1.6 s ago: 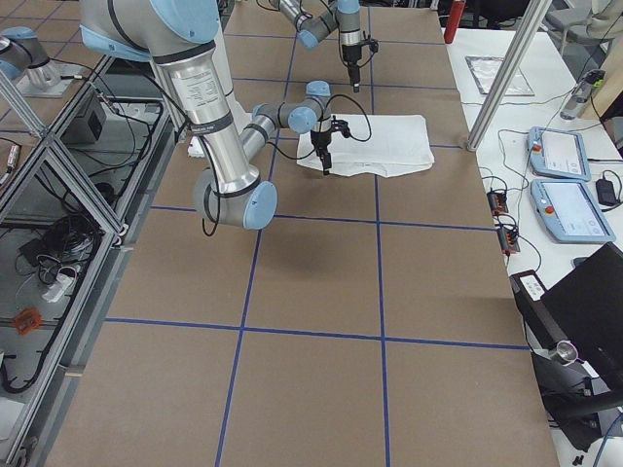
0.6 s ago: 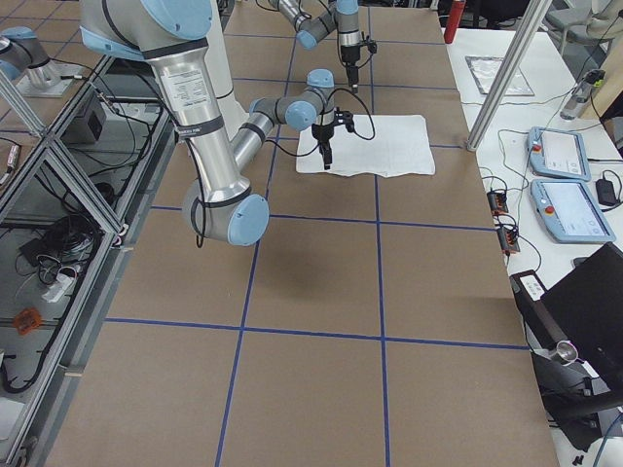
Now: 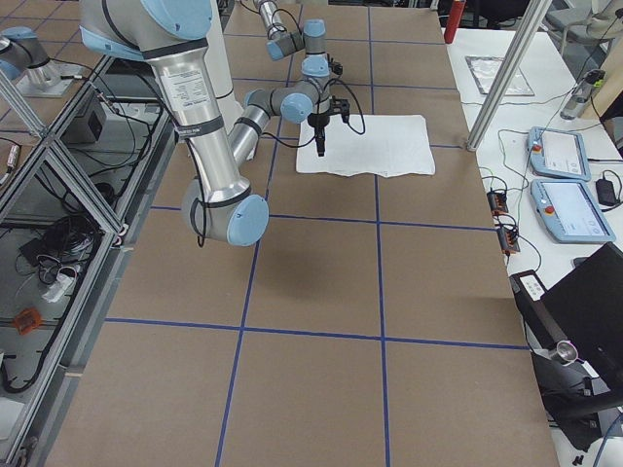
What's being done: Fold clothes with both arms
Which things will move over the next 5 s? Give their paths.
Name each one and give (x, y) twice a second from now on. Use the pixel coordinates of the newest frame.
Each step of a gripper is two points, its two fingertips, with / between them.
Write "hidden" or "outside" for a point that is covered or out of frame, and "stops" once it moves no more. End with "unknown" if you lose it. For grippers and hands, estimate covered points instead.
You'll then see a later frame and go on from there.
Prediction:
robot's left gripper: (318, 106)/(323, 112) (306, 111)/(313, 118) (305, 112)/(311, 119) (305, 115)/(310, 121) (305, 116)/(310, 121) stops
robot's right gripper: (320, 139)/(321, 156) (319, 136)/(320, 154) (319, 136)/(320, 154) (319, 136)/(320, 154) (319, 136)/(320, 154) (319, 137)/(320, 154) (319, 137)/(320, 154) (319, 136)/(319, 154) (314, 132)/(307, 148) (315, 140)/(303, 153) (315, 146)/(301, 158)

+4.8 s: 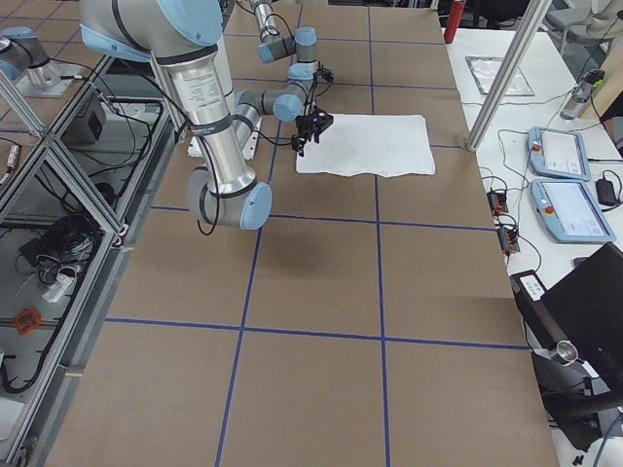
white cloth: (366, 145) (366, 145) (366, 145) (366, 145) (366, 145) (367, 144) (368, 144) (366, 142) (348, 138) (330, 135) (332, 134)
robot's left gripper: (309, 118)/(309, 119) (310, 118)/(310, 118) (310, 118)/(310, 118) (310, 118)/(311, 118) (310, 118)/(311, 118) (311, 118)/(311, 118) (311, 118)/(311, 118) (311, 116)/(311, 116) (299, 103)/(299, 104) (276, 88)/(276, 89) (279, 86)/(280, 86)
robot's right gripper: (316, 144)/(302, 157) (313, 150)/(299, 162) (306, 152)/(292, 163) (305, 154)/(292, 165) (305, 156)/(292, 167) (305, 156)/(294, 165) (304, 154)/(303, 154) (308, 147)/(307, 148) (296, 140)/(295, 141) (274, 127)/(273, 128) (288, 122)/(287, 123)

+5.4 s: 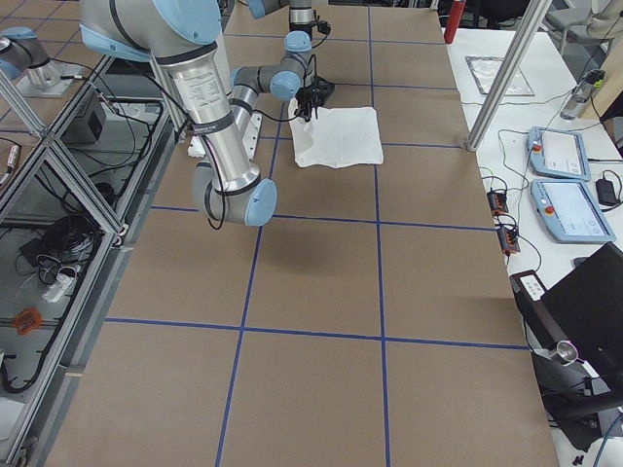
white cloth: (335, 133) (339, 133) (344, 133) (348, 132) stops
robot's left gripper: (303, 79)/(303, 79) (328, 80)/(328, 80) (345, 82)/(345, 82) (354, 91)/(354, 91) (359, 93)/(360, 93) (362, 93)/(364, 95) (367, 88)/(377, 93) (374, 77)/(383, 83) (382, 43)/(384, 52) (385, 2)/(381, 14) outside/(377, 3)
robot's right gripper: (308, 120)/(307, 122) (331, 117)/(330, 118) (350, 116)/(349, 117) (359, 124)/(358, 125) (362, 124)/(361, 125) (365, 126)/(364, 128) (372, 120)/(364, 132) (373, 116)/(365, 132) (388, 142)/(388, 160) (392, 208)/(403, 231) (373, 251)/(384, 279)

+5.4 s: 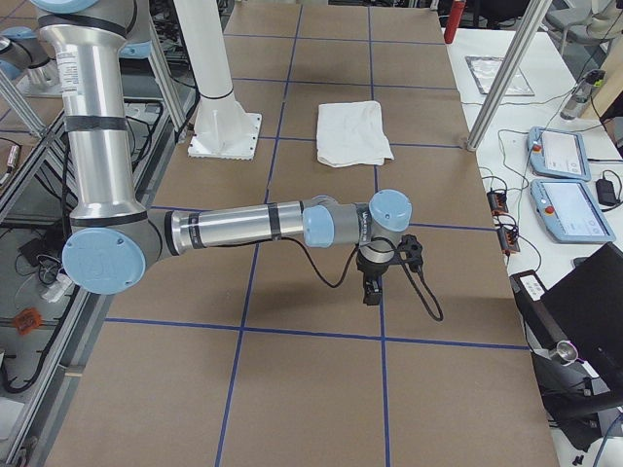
robot's left gripper: outside/(375, 5) outside/(364, 4) outside outside/(343, 1) stops
robot's right gripper: (361, 270)/(368, 300) (359, 278)/(359, 311) (343, 293)/(338, 328) (334, 303)/(326, 338) (338, 307)/(332, 343) stops

